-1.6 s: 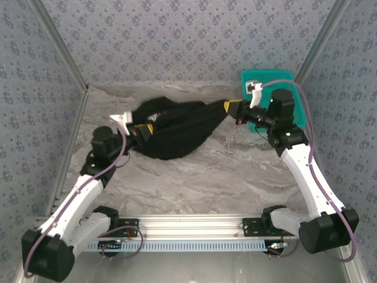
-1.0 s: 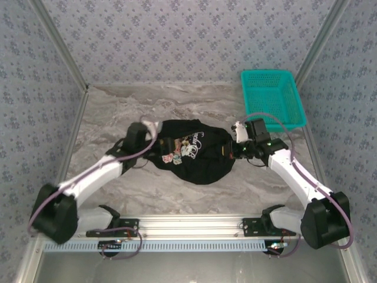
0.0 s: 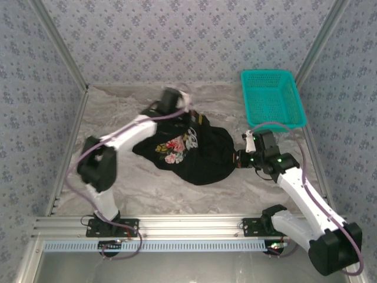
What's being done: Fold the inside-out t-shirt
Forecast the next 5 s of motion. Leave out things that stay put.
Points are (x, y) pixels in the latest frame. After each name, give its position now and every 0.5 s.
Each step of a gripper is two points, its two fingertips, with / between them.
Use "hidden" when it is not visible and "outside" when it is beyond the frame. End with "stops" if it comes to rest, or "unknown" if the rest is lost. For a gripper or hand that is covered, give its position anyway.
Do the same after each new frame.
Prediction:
black floral t-shirt: (188, 149) (190, 149) (191, 148) (192, 148) (192, 147) (195, 144) (197, 141) (193, 142) (193, 142) (194, 140) (195, 139)
robot's left gripper: (201, 120)/(201, 120) (163, 109)/(163, 108) (178, 166)/(185, 170) (188, 137)/(200, 145) (194, 131)/(194, 131) (184, 105)/(184, 105) (188, 102)/(188, 102) (198, 105)/(198, 105) (198, 106)/(198, 106) (197, 86)/(198, 86) (200, 86)/(201, 86)
robot's right gripper: (235, 157)/(235, 157) (244, 144)/(245, 144) (242, 157)/(242, 157) (242, 158)/(242, 158) (241, 157)/(241, 158) (240, 153)/(240, 153) (247, 145)/(252, 145) (205, 142)/(213, 140) (199, 140)/(203, 139) (216, 120)/(216, 120) (202, 136)/(207, 136)

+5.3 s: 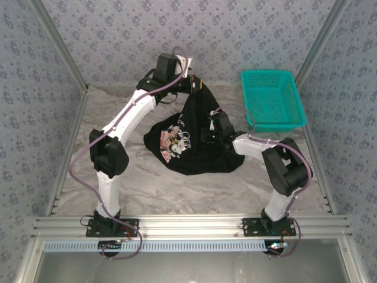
black floral t-shirt: (196, 139) (196, 139) (197, 139) (197, 141) (200, 141) (205, 140) (209, 139) (208, 127) (206, 123) (200, 147) (201, 152)
robot's left gripper: (200, 84)/(200, 84) (200, 84)/(200, 84) (199, 85)/(200, 85) (201, 73)/(207, 74) (179, 92)/(194, 95) (182, 154)/(194, 161) (186, 165)/(196, 172) (178, 150)/(178, 150) (140, 135)/(140, 135) (167, 146)/(180, 152) (212, 144)/(223, 153)
robot's right gripper: (201, 133)/(207, 133) (197, 131)/(203, 131) (209, 128)/(210, 128) (216, 117)/(216, 117) (226, 102)/(226, 102) (235, 100)/(235, 100) (235, 102)/(235, 102) (242, 90)/(242, 91) (248, 81)/(248, 81) (232, 122)/(232, 122) (232, 123)/(232, 123)

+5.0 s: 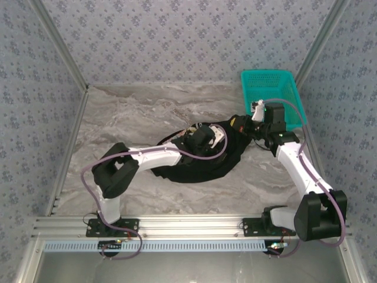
black floral t-shirt: (201, 152) (202, 151) (194, 154) (194, 154) (194, 155) stops
robot's left gripper: (212, 144)/(223, 153) (209, 131)/(209, 131) (201, 130)/(201, 130) (200, 132)/(200, 132) (178, 134)/(184, 134) (183, 140)/(197, 145) (199, 138)/(200, 138) (198, 134)/(198, 134) (198, 135)/(198, 135) (187, 133)/(188, 133) (175, 135)/(187, 138)
robot's right gripper: (232, 123)/(232, 123) (233, 116)/(238, 117) (216, 139)/(227, 136) (214, 146)/(217, 145) (217, 137)/(217, 137) (217, 132)/(217, 132) (224, 131)/(225, 131) (216, 144)/(223, 141) (199, 150)/(208, 144) (206, 139)/(206, 139) (205, 138)/(205, 138)

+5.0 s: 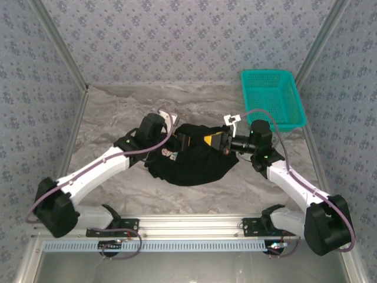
robot's left gripper: (175, 135)/(187, 138) (193, 143)/(198, 146) (200, 143)/(200, 144) (198, 135)/(198, 135) (197, 124)/(197, 124) (194, 124)/(194, 124) (189, 119)/(189, 119) (190, 116)/(190, 116) (154, 132)/(157, 131) (171, 159)/(180, 158) (188, 158)/(197, 158)
robot's right gripper: (205, 138)/(205, 138) (206, 138)/(206, 138) (206, 141)/(207, 140) (210, 136)/(215, 134) (204, 141)/(213, 133) (201, 139)/(201, 138) (203, 137)/(203, 137) (211, 131)/(214, 130) (190, 146)/(199, 141) (190, 144)/(191, 144) (208, 143)/(208, 143)

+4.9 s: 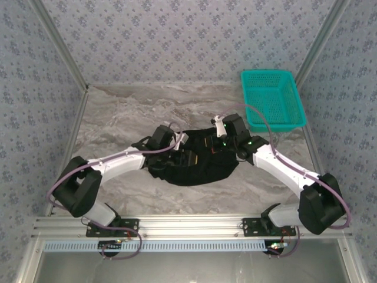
robot's left gripper: (187, 161)/(196, 161) (189, 156)/(193, 156) (193, 149)/(193, 149) (194, 153)/(195, 153) (193, 152)/(199, 154) (197, 147)/(204, 150) (198, 149)/(205, 152) (204, 151)/(204, 151) (200, 157)/(200, 158) (195, 161)/(196, 161) (194, 153)/(197, 156)
robot's right gripper: (206, 141)/(207, 141) (208, 143)/(209, 143) (215, 140)/(215, 140) (218, 139)/(219, 139) (218, 141)/(218, 141) (216, 141)/(216, 141) (217, 140)/(217, 140) (225, 136)/(227, 136) (216, 139)/(225, 136) (204, 146)/(211, 146) (225, 137)/(226, 137)

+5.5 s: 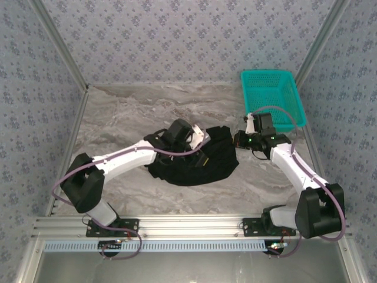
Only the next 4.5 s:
robot's left gripper: (202, 155)/(206, 159) (205, 162)/(209, 166) (201, 163)/(206, 168) (201, 156)/(201, 156) (187, 141)/(187, 141) (185, 143)/(185, 143) (199, 171)/(199, 171) (181, 146)/(190, 150) (159, 142)/(173, 141) (176, 135)/(179, 135)
robot's right gripper: (235, 140)/(235, 140) (234, 140)/(235, 140) (234, 140)/(235, 140) (235, 135)/(235, 135) (232, 129)/(232, 129) (218, 159)/(221, 158) (224, 142)/(232, 141) (222, 130)/(235, 132) (215, 134)/(220, 134) (219, 132)/(219, 132)

